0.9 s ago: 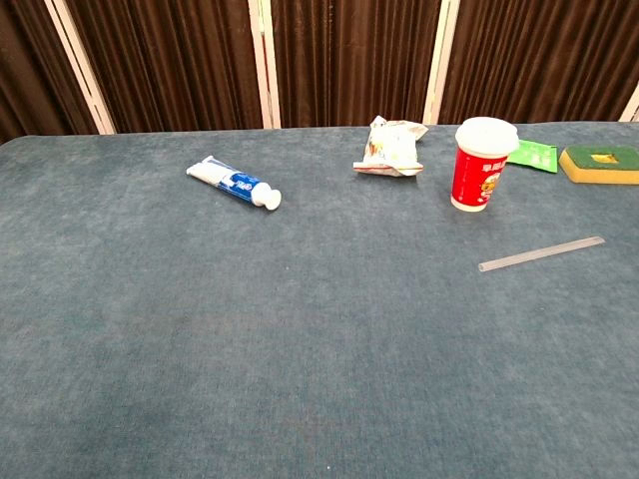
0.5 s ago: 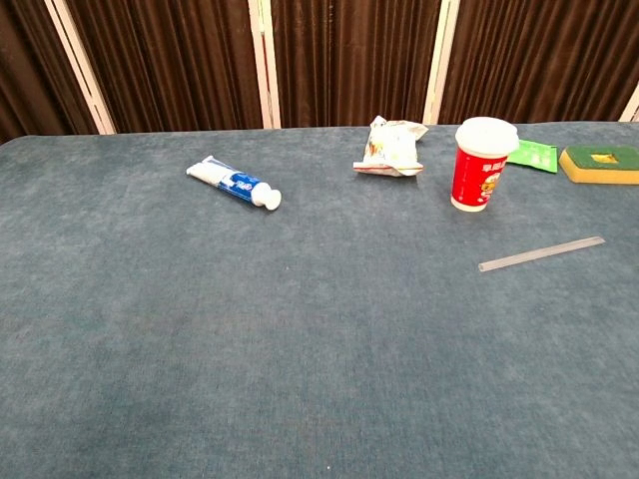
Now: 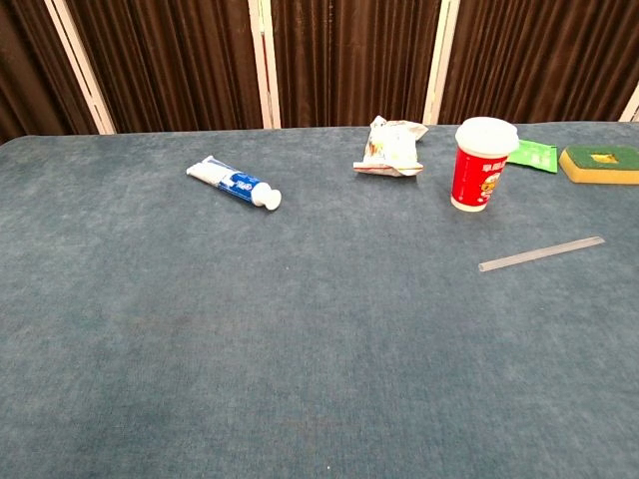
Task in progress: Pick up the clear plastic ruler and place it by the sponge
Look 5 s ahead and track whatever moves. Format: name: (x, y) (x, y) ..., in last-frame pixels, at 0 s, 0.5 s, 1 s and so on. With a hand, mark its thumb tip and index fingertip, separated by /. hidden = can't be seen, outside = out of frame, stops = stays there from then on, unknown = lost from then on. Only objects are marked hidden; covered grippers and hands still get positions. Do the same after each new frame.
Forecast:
clear plastic straw: (542, 254) (542, 254) (542, 254) (542, 254) (542, 254) (542, 254) (542, 254) (537, 253) (530, 237) (567, 164) (574, 45)
five-fingered robot hand: outside outside (589, 208)/(575, 185) (570, 216)/(559, 198) (563, 243)/(552, 225) (552, 256)/(542, 239) (536, 262)/(530, 250) (528, 259)/(524, 251) (521, 242)/(517, 234) (557, 165)/(553, 157) (576, 30)/(579, 28)

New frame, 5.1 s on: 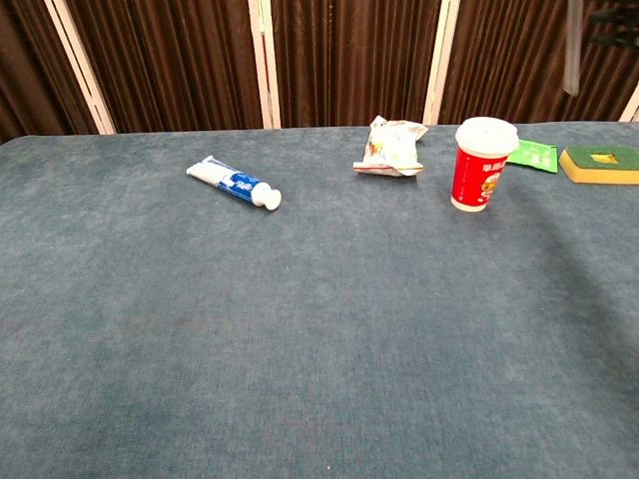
clear plastic straw: (574, 20) (515, 15) (512, 36) (515, 49) (525, 55) (531, 60) (530, 73) (523, 83) (494, 148) stops
five-fingered robot hand: (579, 1)/(583, 0) (527, 0)/(528, 0) (518, 15)/(522, 12) (520, 28)/(520, 24) (529, 36)/(528, 33) (533, 44)/(532, 41) (533, 60)/(531, 56) (524, 74)/(521, 71) (530, 68)/(529, 66) (562, 63)/(566, 41) (593, 87)/(596, 31)

